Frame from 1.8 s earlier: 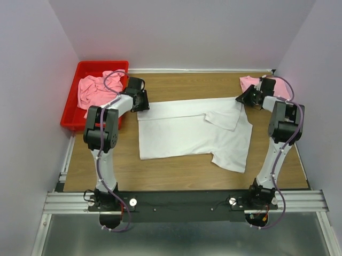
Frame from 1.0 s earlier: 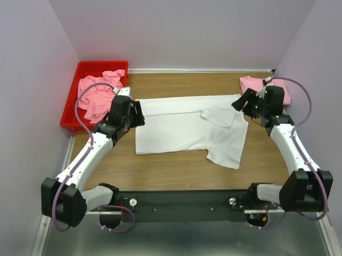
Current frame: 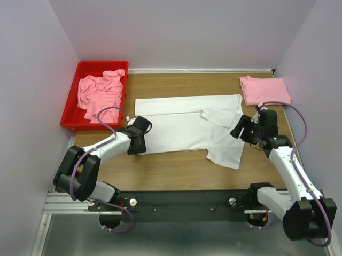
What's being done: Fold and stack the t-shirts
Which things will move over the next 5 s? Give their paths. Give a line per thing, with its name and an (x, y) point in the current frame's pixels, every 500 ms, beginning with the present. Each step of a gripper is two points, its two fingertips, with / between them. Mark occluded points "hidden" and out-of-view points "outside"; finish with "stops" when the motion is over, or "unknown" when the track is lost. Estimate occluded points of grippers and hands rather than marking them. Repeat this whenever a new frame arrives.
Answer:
white t-shirt: (194, 127) (194, 128) (193, 128) (193, 128) (193, 128) (192, 125) (191, 120) (191, 118) stops
robot's left gripper: (134, 153)/(142, 152) (139, 151)/(139, 151) (139, 150)/(139, 150) (140, 149)/(140, 149) (140, 148)/(140, 148) (136, 145)/(136, 145) (135, 132)/(135, 132) (135, 128)/(135, 128) (135, 126)/(135, 126) (135, 126)/(135, 126) (128, 122)/(139, 119)
robot's right gripper: (231, 132)/(243, 136) (233, 133)/(245, 138) (237, 146)/(246, 150) (240, 147)/(246, 150) (241, 147)/(242, 147) (244, 144)/(244, 144) (243, 125)/(243, 125) (240, 120)/(240, 120) (238, 118)/(238, 118) (238, 116)/(238, 116) (235, 111)/(242, 114)

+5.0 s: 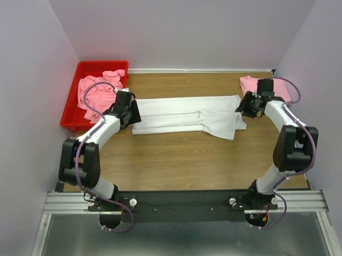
robot's left gripper: (128, 122)/(139, 119) (126, 119)/(139, 117) (118, 117)/(131, 114) (115, 117)/(130, 113) (109, 117)/(126, 112) (109, 117)/(126, 112) (109, 117)/(127, 112) (110, 118)/(128, 113) (124, 122)/(139, 118) (141, 106)/(151, 105) (143, 128)/(153, 126)
robot's right gripper: (235, 111)/(242, 114) (229, 135)/(237, 139) (228, 135)/(232, 139) (232, 135)/(237, 139) (229, 137)/(234, 140) (229, 136)/(229, 136) (227, 101)/(227, 101) (224, 96)/(225, 97) (227, 93)/(232, 97) (226, 118)/(231, 121) (224, 108)/(228, 112)

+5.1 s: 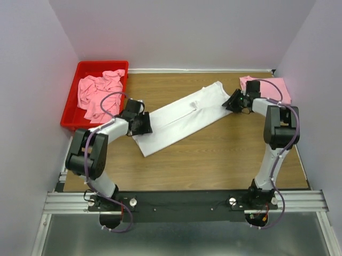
white t-shirt: (183, 117) (184, 122) (184, 123) (183, 124) (183, 124) (183, 124) (187, 124) stops
robot's left gripper: (143, 134)/(153, 132) (161, 164)/(171, 163) (173, 148)/(183, 147) (155, 144)/(166, 142) (151, 153)/(162, 151) (149, 151)/(161, 150) (153, 158)/(165, 157) (157, 163)/(169, 162) stops
robot's right gripper: (223, 105)/(227, 108) (205, 87)/(209, 90) (208, 91)/(213, 96) (190, 151)/(193, 152) (197, 164)/(200, 164) (187, 164)/(190, 165) (201, 162)/(204, 162) (207, 168)/(213, 170) (202, 168)/(208, 171) (201, 165)/(210, 169) (202, 168)/(208, 171)

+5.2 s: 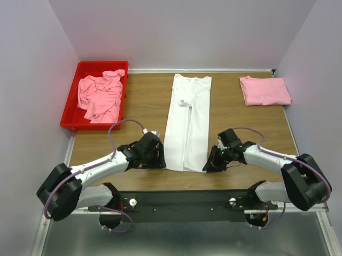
white t-shirt: (188, 124) (188, 124) (188, 124) (188, 126) (188, 118) (186, 110) (186, 107) stops
robot's left gripper: (155, 166)/(166, 166) (157, 165)/(165, 165) (163, 165)/(165, 165) (167, 172)/(167, 172) (169, 136)/(169, 136) (165, 117)/(165, 117) (167, 106)/(167, 106) (167, 110)/(167, 110) (159, 109)/(169, 108) (171, 134)/(173, 134) (177, 126)/(179, 126)
robot's right gripper: (203, 170)/(207, 171) (205, 171)/(205, 171) (205, 171)/(205, 171) (207, 175)/(207, 175) (206, 140)/(206, 140) (207, 120)/(207, 120) (208, 113)/(208, 113) (207, 115)/(207, 115) (206, 109)/(209, 109) (199, 115)/(200, 115) (195, 118)/(195, 118)

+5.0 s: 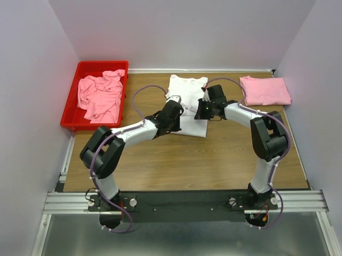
white t-shirt: (186, 107) (186, 107) (185, 111) (183, 117) (182, 120) stops
robot's left gripper: (178, 126)/(179, 126) (180, 130)/(181, 130) (180, 135)/(181, 135) (177, 143)/(178, 143) (175, 146)/(176, 146) (175, 149)/(176, 149) (175, 149)/(176, 149) (174, 152)/(175, 152) (175, 151)/(176, 151) (175, 151)/(176, 151) (166, 134)/(168, 133)
robot's right gripper: (195, 118)/(195, 118) (193, 118)/(193, 118) (193, 97)/(193, 97) (179, 120)/(180, 120) (172, 132)/(172, 132) (171, 114)/(171, 114) (177, 114)/(177, 114) (174, 137)/(175, 137) (173, 129)/(173, 129) (171, 107)/(171, 107) (188, 118)/(188, 118)

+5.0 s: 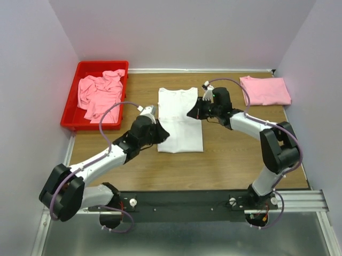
robot's left gripper: (168, 134)/(169, 134) (163, 146)/(164, 146) (160, 143)/(160, 143) (165, 122)/(166, 122) (157, 122)/(164, 119) (149, 140)/(164, 138) (146, 143)/(163, 140) (146, 144)/(162, 142) (146, 146)/(162, 144) (153, 154)/(164, 153) (155, 155)/(164, 153)
robot's right gripper: (187, 115)/(187, 115) (194, 145)/(194, 145) (197, 139)/(197, 139) (193, 119)/(193, 119) (198, 117)/(200, 119) (200, 141)/(210, 142) (202, 150)/(210, 150) (203, 151)/(208, 152) (203, 152)/(203, 152) stops

